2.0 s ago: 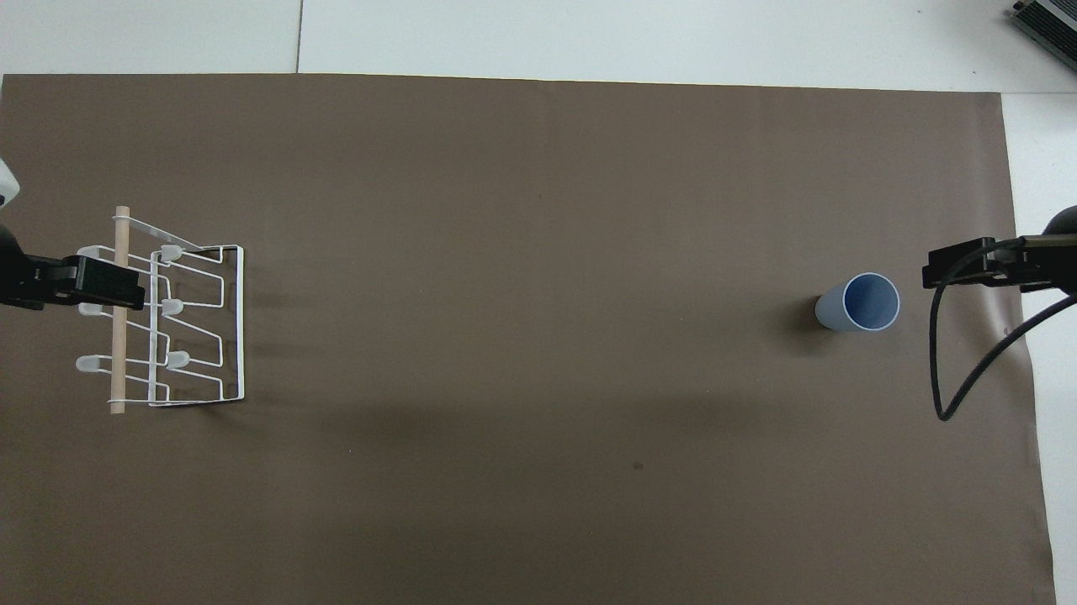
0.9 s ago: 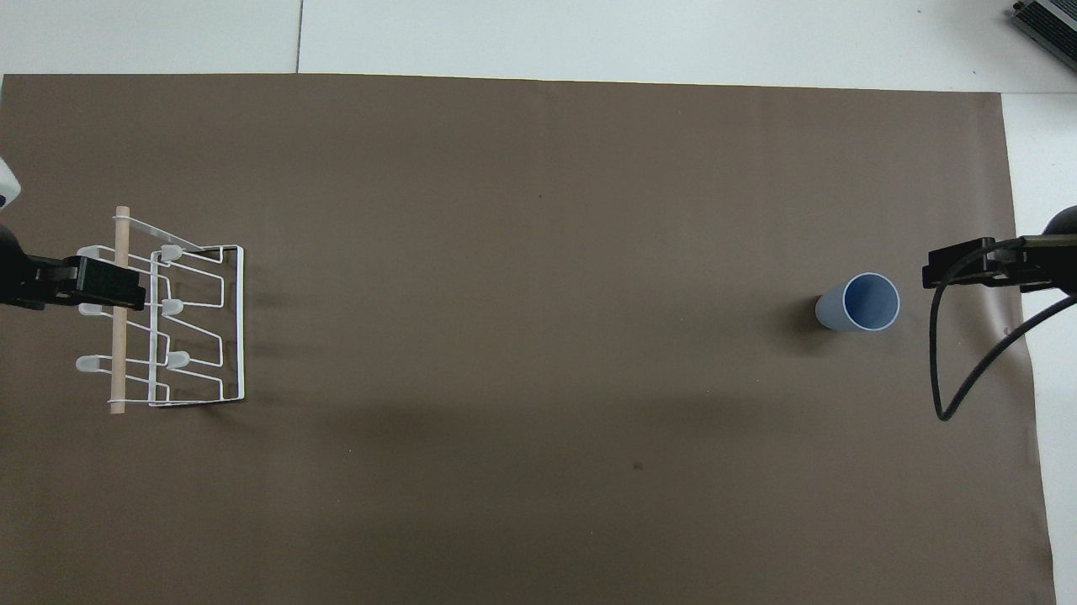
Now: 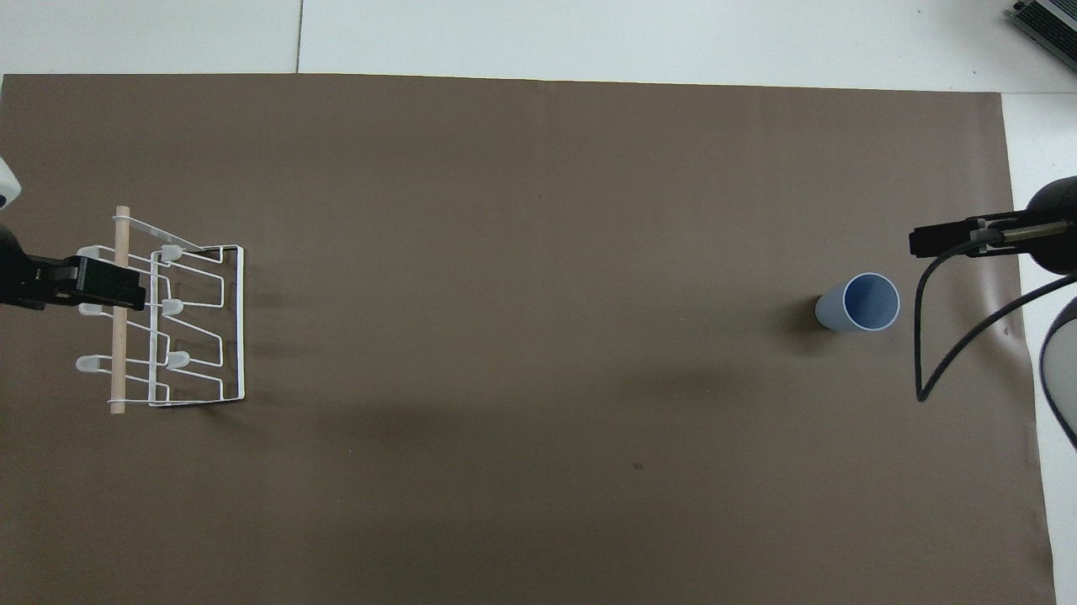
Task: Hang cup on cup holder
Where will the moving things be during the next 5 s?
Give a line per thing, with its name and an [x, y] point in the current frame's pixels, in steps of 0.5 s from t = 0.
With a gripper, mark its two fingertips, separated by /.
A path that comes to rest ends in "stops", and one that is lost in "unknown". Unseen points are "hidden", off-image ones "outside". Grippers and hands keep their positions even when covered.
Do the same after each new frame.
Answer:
blue plastic cup: [858, 302] [858, 302] [858, 302] [858, 302] [858, 302] [858, 302] [858, 302] [857, 299] [853, 293] [849, 287] [850, 270]
robot's left gripper: [133, 298]/[39, 297] [135, 298]/[41, 297] [138, 299]/[44, 298] [144, 301]/[50, 298] [139, 286]/[47, 277] [150, 294]/[60, 284] [153, 300]/[63, 290] [158, 302]/[71, 293] [160, 304]/[72, 295] [172, 309]/[88, 302] [179, 308]/[98, 322]
robot's right gripper: [1004, 232]/[915, 241] [923, 251]/[849, 260] [878, 263]/[813, 270] [856, 281]/[795, 287] [853, 293]/[793, 300] [842, 293]/[798, 298] [839, 291]/[808, 295] [835, 290]/[814, 293] [833, 289]/[830, 289] [832, 289]/[828, 289] [826, 273]/[823, 274]

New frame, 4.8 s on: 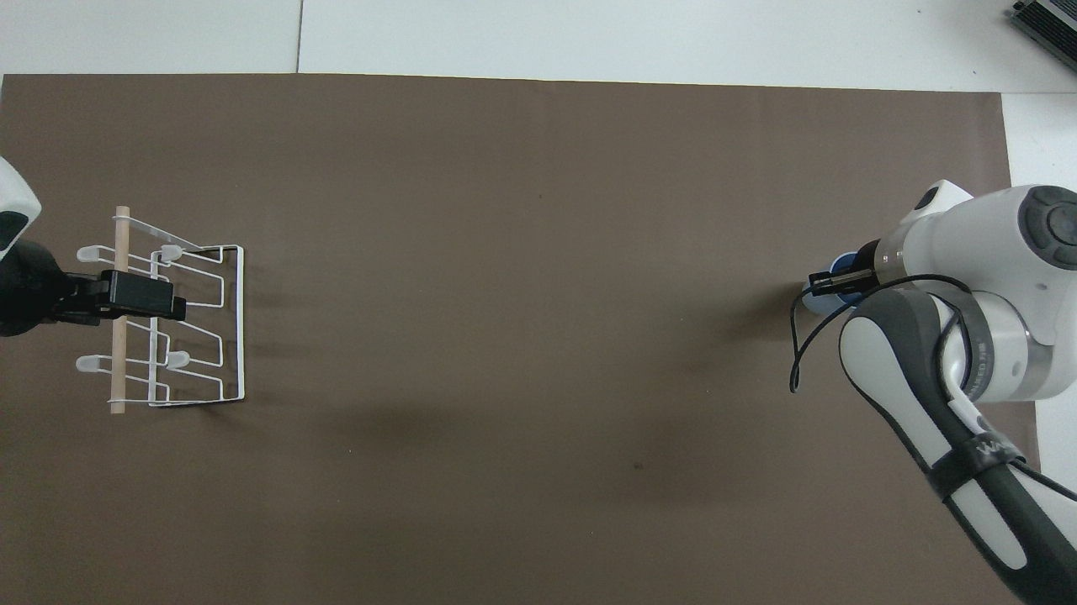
blue plastic cup: [845, 284] [853, 256] [826, 258] [767, 255] [581, 311] [447, 339] [365, 352] [337, 354] stops
robot's left gripper: [175, 309]/[93, 312] [196, 311]/[120, 346] [214, 295]/[168, 366] [270, 325]/[217, 399] [302, 311]/[274, 404] [292, 277]/[292, 374] [288, 291]/[290, 386] [300, 306]/[299, 402] [293, 316]/[289, 412] [310, 315]/[306, 412] [312, 316]/[310, 413]
robot's right gripper: [827, 286]/[824, 286] [838, 257]/[834, 258] [823, 260]/[819, 261] [746, 258]/[742, 259] [561, 311]/[556, 311] [421, 350]/[416, 350] [358, 354]/[353, 354] [321, 336]/[316, 334] [317, 341]/[312, 340] stops

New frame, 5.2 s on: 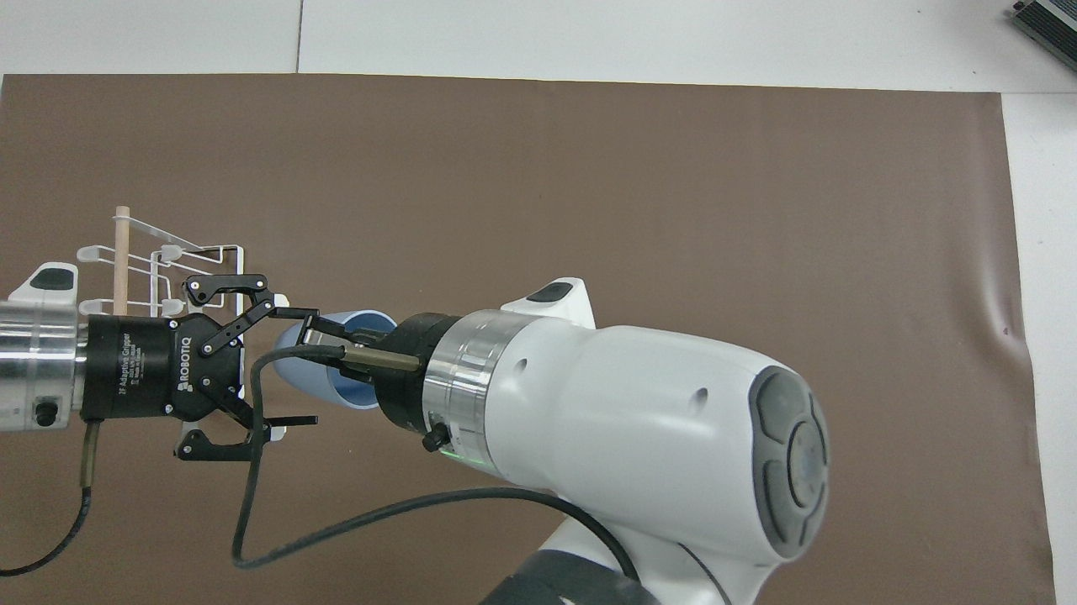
blue plastic cup: [338, 360] [340, 366] [340, 366] [328, 381] [270, 394] [180, 376] [131, 321] [102, 255] [108, 223] [133, 220] [123, 222]
robot's left gripper: [312, 316]/[310, 413] [316, 327]/[316, 399] [316, 328]/[316, 400] [311, 337]/[309, 408] [252, 353]/[245, 422] [161, 334]/[145, 399] [104, 273]/[73, 336] [52, 194]/[16, 254] [65, 163]/[21, 214] [99, 169]/[57, 218] [107, 176]/[64, 223]
robot's right gripper: [323, 346]/[318, 344] [325, 353]/[320, 352] [325, 354]/[320, 353] [346, 358]/[300, 344] [376, 366]/[280, 337] [429, 334]/[334, 342] [538, 312]/[461, 354] [611, 315]/[538, 353] [665, 334]/[587, 361] [750, 320]/[665, 344] [849, 290]/[765, 312]

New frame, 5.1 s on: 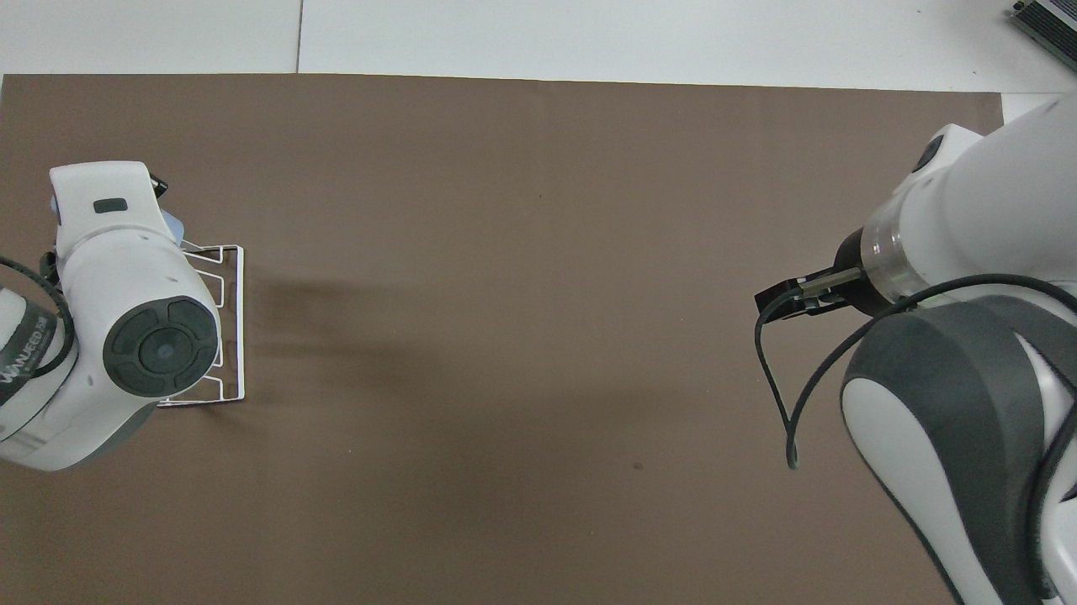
blue plastic cup: [121, 222] [123, 228] [127, 227] [139, 235] [183, 257] [195, 265] stops
robot's left gripper: [107, 178]/[65, 225] [116, 190]/[75, 236] [118, 191]/[77, 238] [132, 202]/[92, 247] [141, 207]/[98, 254] [165, 198]/[113, 255] [193, 179]/[155, 242] [182, 142]/[149, 217] [185, 190]/[115, 247] [178, 225]/[93, 266] [148, 261]/[55, 279]
robot's right gripper: [858, 289]/[773, 310] [887, 285]/[801, 301] [919, 271]/[831, 284] [994, 267]/[906, 277] [991, 268]/[903, 279] [970, 285]/[884, 292] [971, 293]/[884, 284] [968, 296]/[882, 286] [968, 311]/[881, 300] stops

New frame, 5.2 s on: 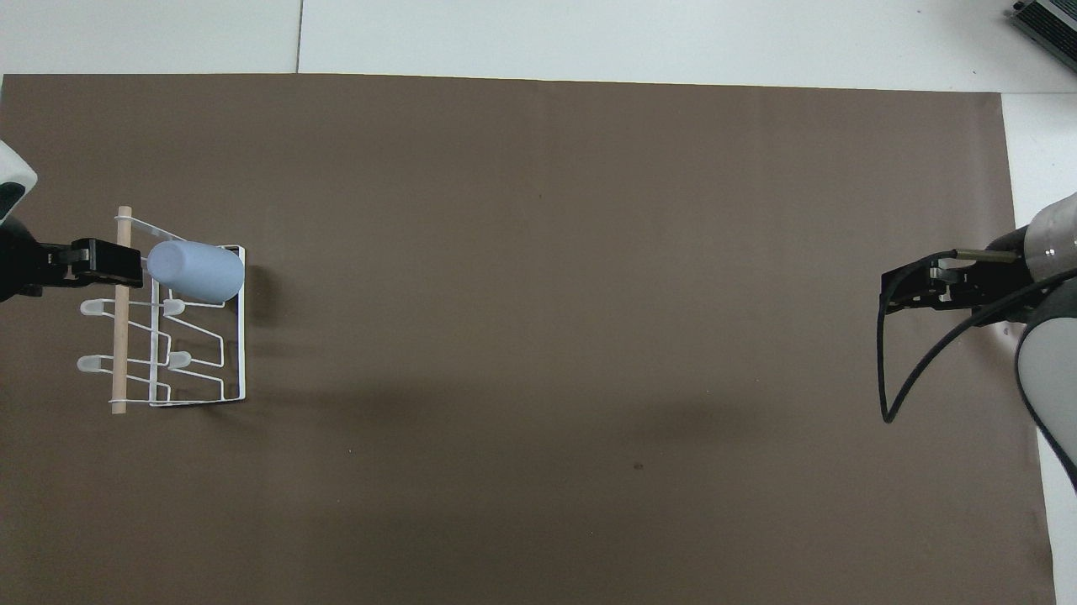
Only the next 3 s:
robot's left gripper: [134, 273]/[38, 283] [141, 288]/[45, 292] [148, 289]/[57, 295] [131, 304]/[39, 300] [125, 302]/[31, 298] [112, 295]/[15, 290] [118, 302]/[22, 297]

